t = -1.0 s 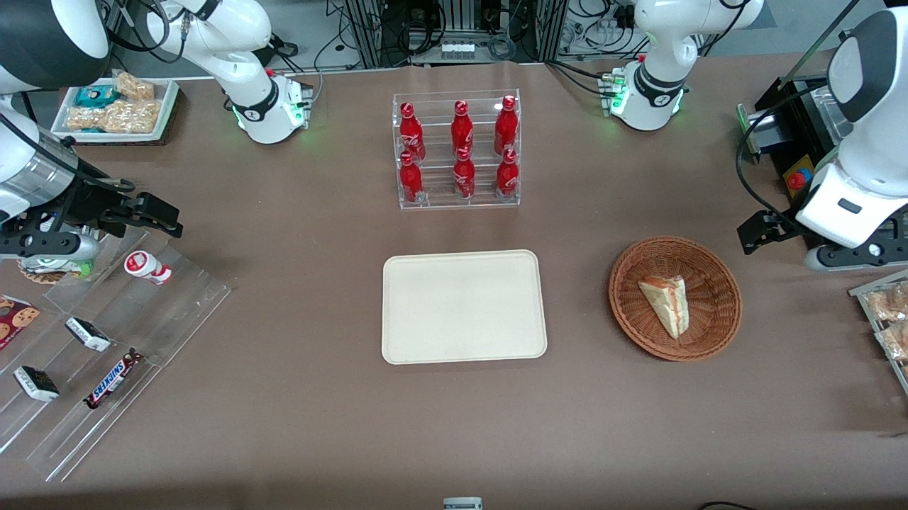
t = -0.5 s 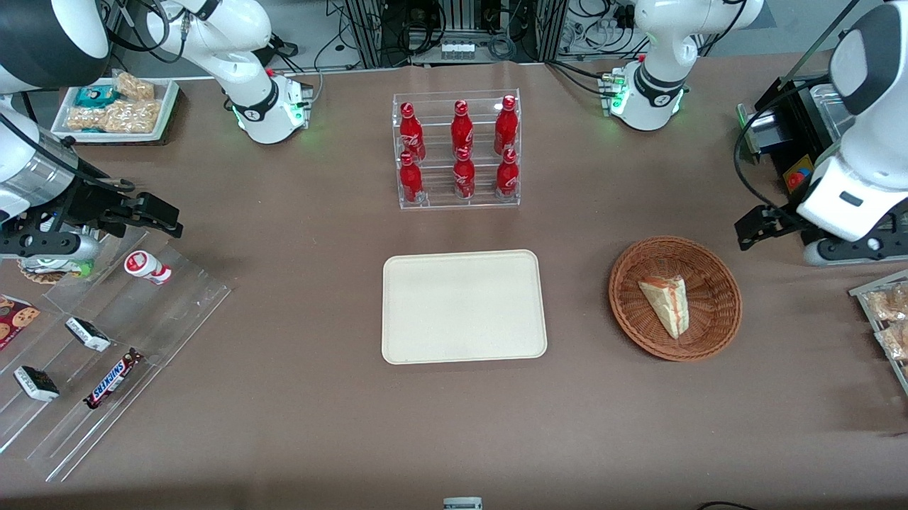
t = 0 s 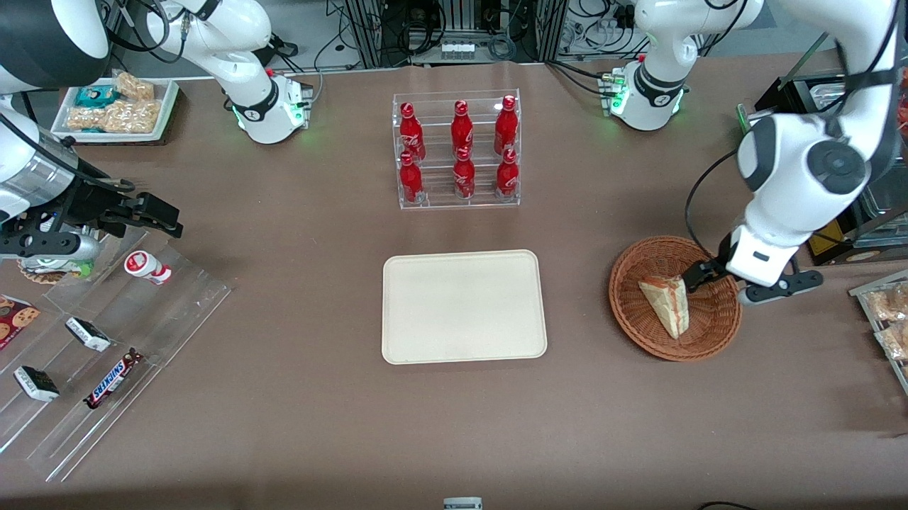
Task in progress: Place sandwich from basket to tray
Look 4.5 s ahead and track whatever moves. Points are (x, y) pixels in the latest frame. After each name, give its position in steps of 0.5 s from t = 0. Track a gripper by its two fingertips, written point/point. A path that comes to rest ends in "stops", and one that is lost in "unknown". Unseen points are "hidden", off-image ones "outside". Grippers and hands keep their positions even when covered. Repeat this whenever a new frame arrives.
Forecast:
triangular sandwich: (667, 303) (667, 303) (668, 302) (649, 301) (539, 300) (477, 303) stops
right gripper: (687, 275)/(692, 290) (664, 297)/(675, 307) (664, 295)/(678, 300) (643, 293)/(659, 295) (532, 293)/(549, 295) (468, 298)/(487, 300) (462, 304)/(483, 306) (512, 286)/(530, 291) (613, 245)/(624, 257) (714, 205)/(718, 223)

